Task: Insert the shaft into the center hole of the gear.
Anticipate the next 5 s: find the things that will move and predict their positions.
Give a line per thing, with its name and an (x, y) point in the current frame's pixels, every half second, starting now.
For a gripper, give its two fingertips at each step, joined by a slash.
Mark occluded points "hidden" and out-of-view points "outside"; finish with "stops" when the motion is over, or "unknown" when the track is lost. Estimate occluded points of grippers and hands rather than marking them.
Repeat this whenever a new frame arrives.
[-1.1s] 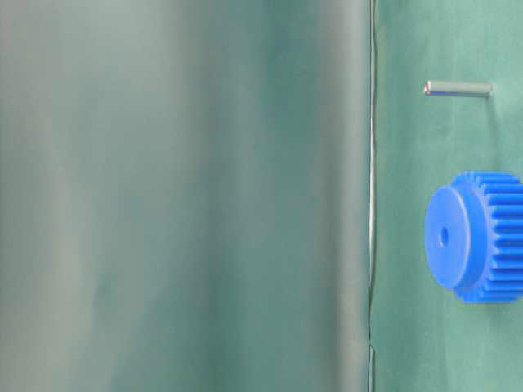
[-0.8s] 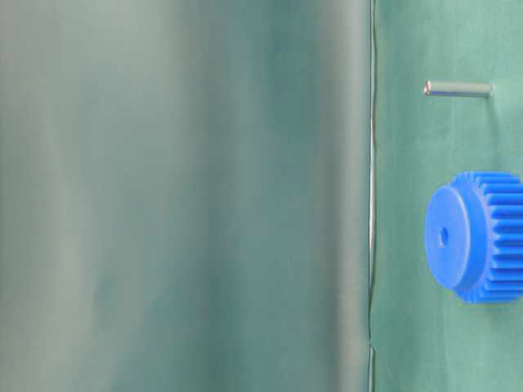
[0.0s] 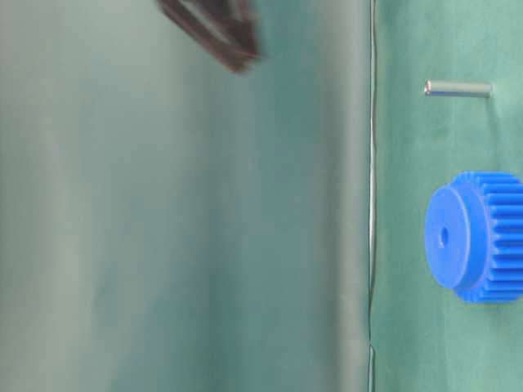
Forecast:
metal shaft: (458, 89) (458, 89) (458, 89) (449, 90) (403, 97) (358, 131) (370, 222) (408, 232) (413, 238) stops
black robot gripper: (257, 57)/(242, 70) (420, 89)/(389, 93) (445, 92)/(415, 95) (431, 96)/(421, 98) (380, 101)/(372, 102) (336, 135)/(330, 136) (349, 226)/(343, 228) (386, 239)/(380, 239) (390, 245)/(383, 245) (391, 246)/(384, 246) (393, 252)/(387, 251)

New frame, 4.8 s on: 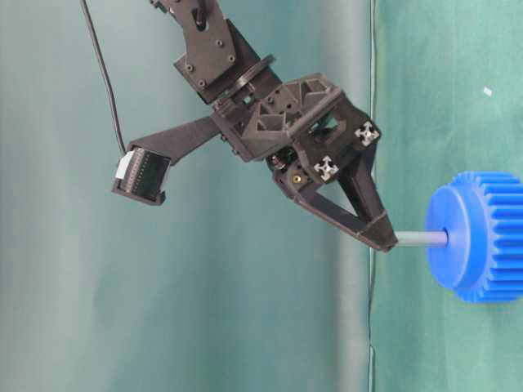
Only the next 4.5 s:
metal shaft: (415, 238) (415, 245) (421, 237) (407, 237) (411, 237) (438, 232) (457, 225) (464, 225) stops
blue plastic gear: (479, 237) (479, 237) (479, 237) (479, 237) (479, 237) (479, 233) (479, 226) stops
black robot gripper: (392, 246)/(386, 246) (395, 261)/(388, 260) (400, 246)/(393, 246) (387, 247)/(380, 247) (391, 248)/(384, 248) (417, 241)/(410, 241) (436, 233)/(429, 233) (444, 236)/(432, 232) (428, 240)/(407, 231) (403, 244)/(377, 234)

